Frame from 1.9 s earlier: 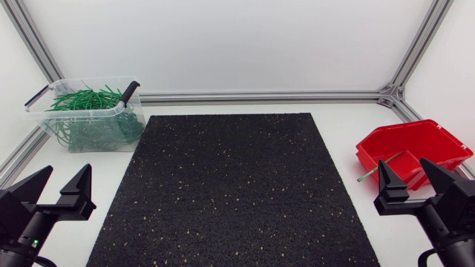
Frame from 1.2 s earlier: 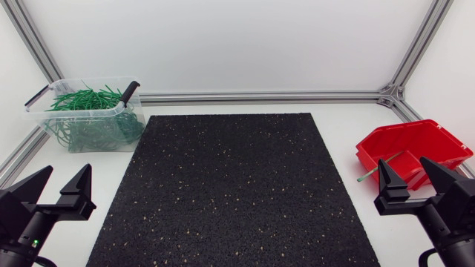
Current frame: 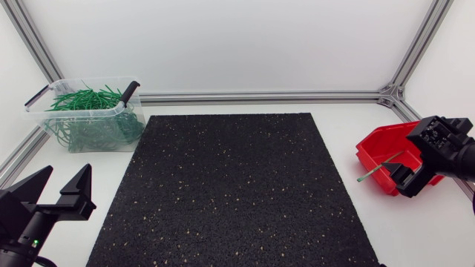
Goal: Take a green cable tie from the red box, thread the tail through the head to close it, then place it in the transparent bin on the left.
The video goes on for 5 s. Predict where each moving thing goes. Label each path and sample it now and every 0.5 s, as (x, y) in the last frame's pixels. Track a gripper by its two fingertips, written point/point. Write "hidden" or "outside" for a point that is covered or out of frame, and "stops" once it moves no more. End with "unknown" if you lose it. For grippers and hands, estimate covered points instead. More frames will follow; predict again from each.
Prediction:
green cable tie: (381, 165) (381, 165) (381, 165) (381, 165) (383, 164) (385, 161) (385, 141) (364, 154) (324, 171) (281, 188) (259, 193)
robot's left gripper: (53, 167)/(94, 165) (53, 167)/(94, 165) (53, 167)/(94, 166) (53, 167)/(94, 165) (53, 167)/(94, 165) (53, 167)/(94, 166) (54, 167)/(95, 166) (56, 166)/(96, 164) (78, 148)/(112, 143) (118, 129)/(145, 134) (163, 114)/(177, 121)
robot's right gripper: (379, 165)/(407, 137) (374, 196)/(385, 164) (372, 189)/(380, 159) (370, 180)/(374, 162) (370, 173)/(371, 167) (370, 166)/(370, 165) (372, 125)/(372, 125) (341, 113)/(341, 113) (301, 121)/(301, 121) (256, 137)/(256, 137) (235, 147)/(235, 147)

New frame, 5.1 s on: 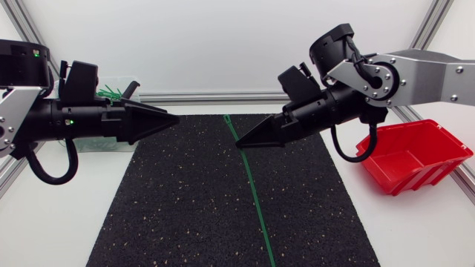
green cable tie: (255, 194) (248, 191) (244, 186) (244, 187) (245, 189) (244, 189) (239, 188) (230, 187) (220, 187) (208, 187) (196, 187)
robot's left gripper: (169, 114)/(181, 122) (205, 117)/(211, 128) (232, 123)/(237, 132) (235, 127)/(240, 132) (236, 124)/(239, 127) (236, 122)/(238, 123) (237, 118)/(238, 118) (238, 118)/(238, 118) (218, 111)/(218, 111) (202, 103)/(202, 103) (199, 107)/(199, 107)
robot's right gripper: (233, 146)/(233, 146) (231, 137)/(231, 137) (232, 134)/(232, 134) (232, 134)/(232, 134) (233, 137)/(233, 137) (232, 137)/(232, 137) (231, 139)/(231, 139) (225, 141)/(225, 141) (232, 140)/(239, 131) (254, 184)/(264, 151) (266, 173)/(268, 134)

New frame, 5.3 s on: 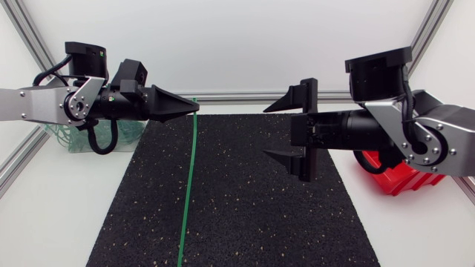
green cable tie: (189, 187) (191, 189) (194, 189) (196, 190) (197, 191) (197, 193) (197, 193) (200, 195) (209, 202) (213, 205) (221, 197)
robot's left gripper: (200, 110)/(200, 110) (203, 113)/(203, 113) (204, 115)/(204, 115) (209, 118)/(209, 118) (210, 119)/(210, 119) (211, 121)/(211, 121) (211, 123)/(211, 123) (209, 122)/(209, 122) (211, 138)/(211, 138) (218, 156)/(218, 156) (228, 161)/(228, 161)
robot's right gripper: (262, 153)/(262, 111) (244, 164)/(233, 127) (217, 212)/(193, 186) (198, 242)/(175, 229) (187, 249)/(184, 248) (188, 247)/(182, 245) (184, 253)/(180, 251) (181, 249)/(181, 249) (192, 242)/(192, 242) (200, 249)/(200, 249) (214, 201)/(214, 201)

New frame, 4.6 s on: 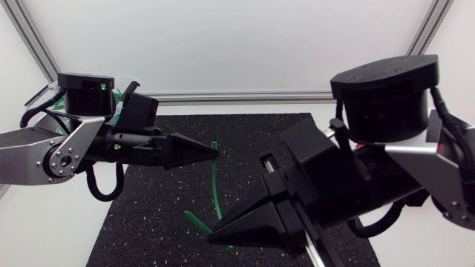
green cable tie: (213, 205) (223, 194) (225, 181) (225, 176) (225, 177) (225, 177) (225, 177) (223, 177) (222, 177) (226, 181) (229, 186)
robot's left gripper: (220, 157)/(220, 157) (228, 161)/(228, 161) (222, 144)/(222, 144) (218, 141)/(218, 141) (219, 142)/(219, 142) (222, 145)/(222, 145) (221, 145)/(221, 145) (220, 143)/(220, 143) (218, 142)/(218, 142) (221, 147)/(221, 147) (228, 156)/(228, 156)
robot's right gripper: (204, 242)/(204, 242) (215, 194)/(215, 194) (212, 166)/(212, 166) (216, 161)/(216, 161) (213, 164)/(213, 164) (214, 159)/(214, 159) (213, 159)/(213, 159) (211, 163)/(211, 163) (211, 165)/(211, 165) (213, 163)/(213, 163) (216, 165)/(216, 165)

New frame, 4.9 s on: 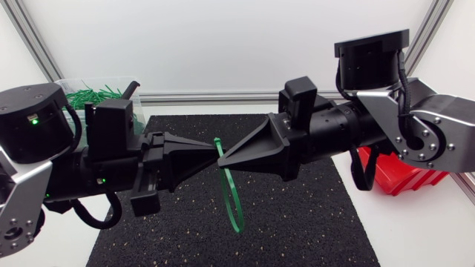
green cable tie: (229, 185) (226, 187) (224, 189) (225, 188) (228, 195) (230, 195) (232, 195) (196, 154) (155, 119) (121, 110) (88, 102)
robot's left gripper: (227, 154)/(227, 155) (232, 172)/(232, 172) (215, 162)/(215, 162) (223, 167)/(223, 167) (229, 175)/(229, 175) (228, 173)/(228, 174) (231, 177)/(231, 177) (232, 182)/(232, 182) (119, 66)/(120, 66) (84, 58)/(84, 58) (64, 68)/(95, 74)
robot's right gripper: (215, 163)/(215, 163) (218, 169)/(218, 169) (220, 147)/(225, 167) (225, 139)/(228, 155) (215, 156)/(217, 164) (214, 161)/(214, 164) (212, 159)/(213, 159) (210, 144)/(211, 145) (237, 117)/(257, 117) (251, 117)/(276, 110) (299, 107)/(325, 99)

